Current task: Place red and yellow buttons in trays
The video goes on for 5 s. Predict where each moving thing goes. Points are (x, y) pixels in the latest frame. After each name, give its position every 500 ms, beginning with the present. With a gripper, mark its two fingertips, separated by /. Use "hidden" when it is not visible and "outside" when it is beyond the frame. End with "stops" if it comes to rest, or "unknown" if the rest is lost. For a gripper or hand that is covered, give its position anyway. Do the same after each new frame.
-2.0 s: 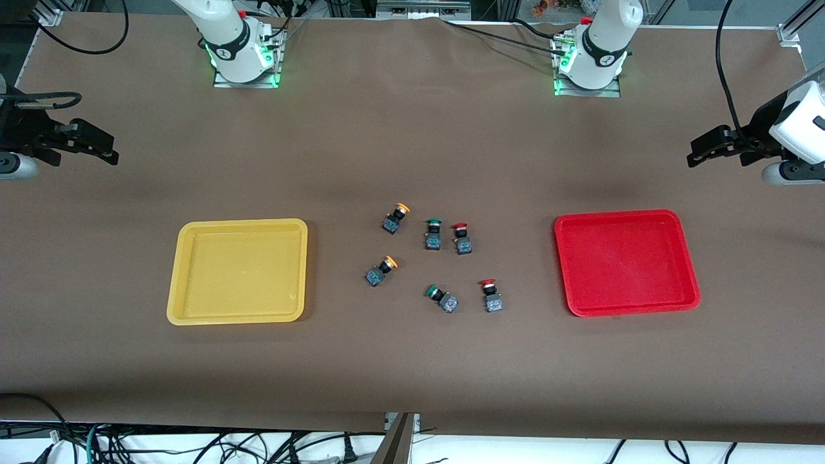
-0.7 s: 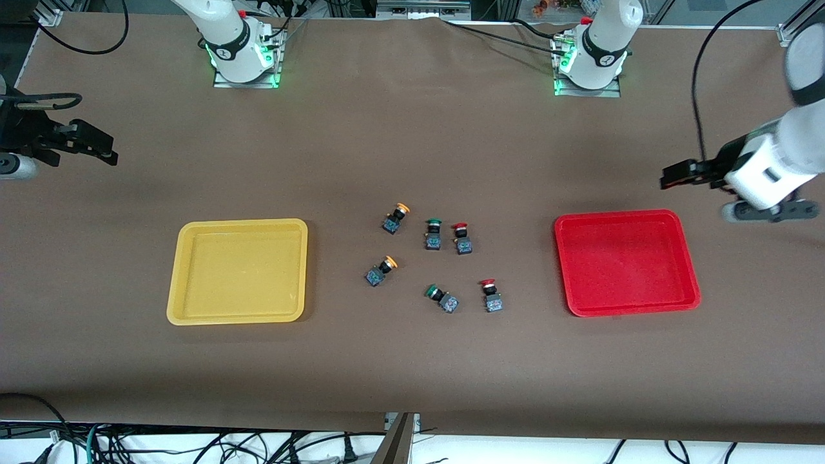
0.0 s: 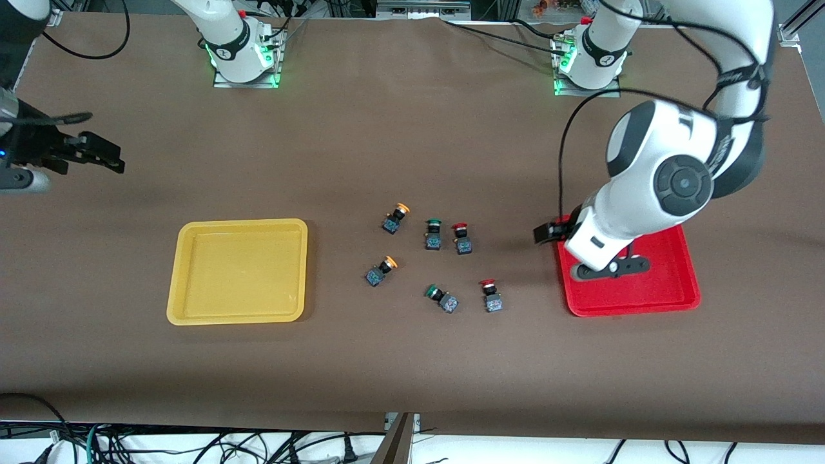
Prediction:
red push button: (491, 295) (491, 295) (491, 295) (491, 295) (534, 284) (603, 271) stops
yellow push button: (380, 271) (380, 271) (380, 271) (380, 271) (380, 271) (380, 271) (366, 274) (326, 283) (255, 285) (209, 279) (206, 276)
robot's left gripper: (541, 239)/(583, 234) (495, 287)/(530, 282) (477, 295)/(510, 291) (481, 295)/(501, 293) (515, 289)/(531, 287) (594, 267)/(610, 266) (592, 268)/(606, 268) (586, 267)/(615, 268) (533, 244)/(568, 240) (456, 241)/(489, 236) (449, 245)/(479, 239)
robot's right gripper: (69, 170)/(120, 169) (120, 218)/(166, 216) (254, 251)/(290, 263) (346, 250)/(372, 271) (368, 256)/(392, 278) (366, 262)/(389, 284) (367, 269)/(385, 286) (332, 289)/(344, 296) (243, 297)/(259, 298) (193, 287)/(209, 286) (190, 287)/(221, 286)

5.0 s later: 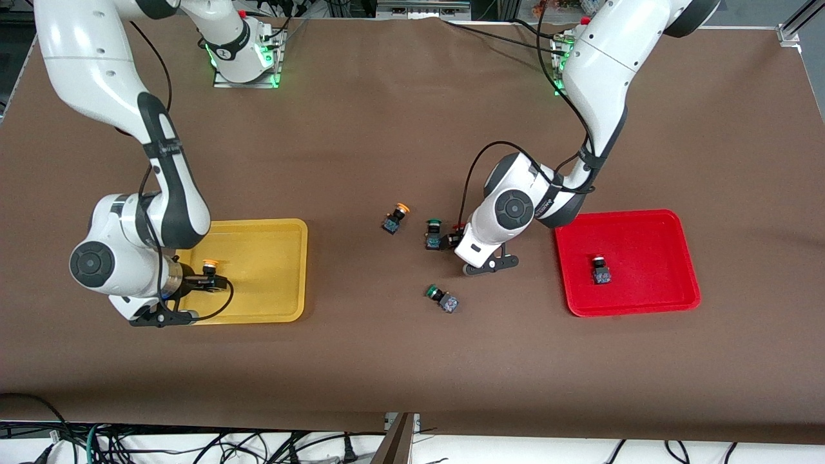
red push button: (462, 238) (465, 237) (532, 216) (585, 242) (634, 267) stops
yellow push button: (396, 218) (396, 218) (396, 218) (396, 218) (392, 219) (346, 236) (299, 253) (264, 266) stops
robot's left gripper: (449, 245)/(479, 239) (461, 237)/(475, 234) (531, 218)/(547, 217) (640, 236)/(656, 237) (624, 268)/(638, 269) (627, 261)/(652, 263) (690, 243)/(735, 245) (728, 199)/(785, 202) (686, 168)/(737, 170) stops
robot's right gripper: (191, 287)/(222, 286) (280, 256)/(314, 267) (357, 229)/(388, 243) (376, 220)/(404, 235) (385, 225)/(398, 232) (305, 262)/(320, 266) (253, 274)/(268, 275) (235, 280)/(266, 282) (152, 256)/(196, 255) (95, 193)/(145, 189) (65, 160)/(118, 157)

